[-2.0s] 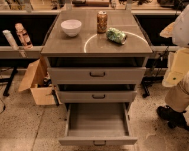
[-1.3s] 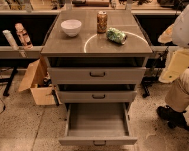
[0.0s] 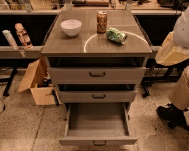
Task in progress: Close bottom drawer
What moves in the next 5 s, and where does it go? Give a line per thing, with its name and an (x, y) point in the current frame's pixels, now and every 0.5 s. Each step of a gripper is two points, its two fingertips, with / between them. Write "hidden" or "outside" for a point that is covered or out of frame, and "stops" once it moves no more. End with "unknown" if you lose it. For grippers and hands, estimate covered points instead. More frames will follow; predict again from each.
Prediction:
robot gripper with yellow fingers: (156, 58)/(157, 61) (155, 59)/(157, 63) (153, 69)/(154, 73) (150, 81)/(152, 86) (146, 89)/(147, 94) (142, 94)/(143, 98) (141, 95)/(142, 100) (140, 103)/(142, 108) (139, 110)/(141, 115) (137, 117)/(139, 121) (134, 122)/(136, 126)

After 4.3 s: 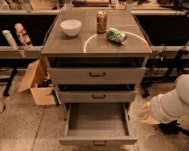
robot gripper with yellow fingers: (138, 115)/(140, 119) (135, 120)/(137, 125) (132, 125)/(134, 130) (130, 130)/(132, 135) (128, 134)/(130, 139) (127, 137)/(129, 141) (126, 139)/(128, 143) (125, 141)/(126, 145) (123, 143)/(125, 147) (122, 145)/(124, 149) (122, 147)/(123, 150)

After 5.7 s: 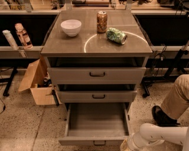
gray drawer with black handle: (98, 124) (98, 124) (98, 124) (98, 124) (98, 124) (98, 124) (98, 122) (98, 119) (97, 116) (97, 113) (97, 112)
robot gripper with yellow fingers: (120, 148)/(122, 150) (119, 145)/(121, 149) (119, 145)/(120, 147) (119, 144)/(120, 147) (118, 144)/(119, 147) (118, 143)/(119, 146) (118, 140)/(119, 143) (117, 138)/(118, 140) (116, 134)/(117, 137) (115, 129)/(116, 131) (115, 127)/(116, 130)

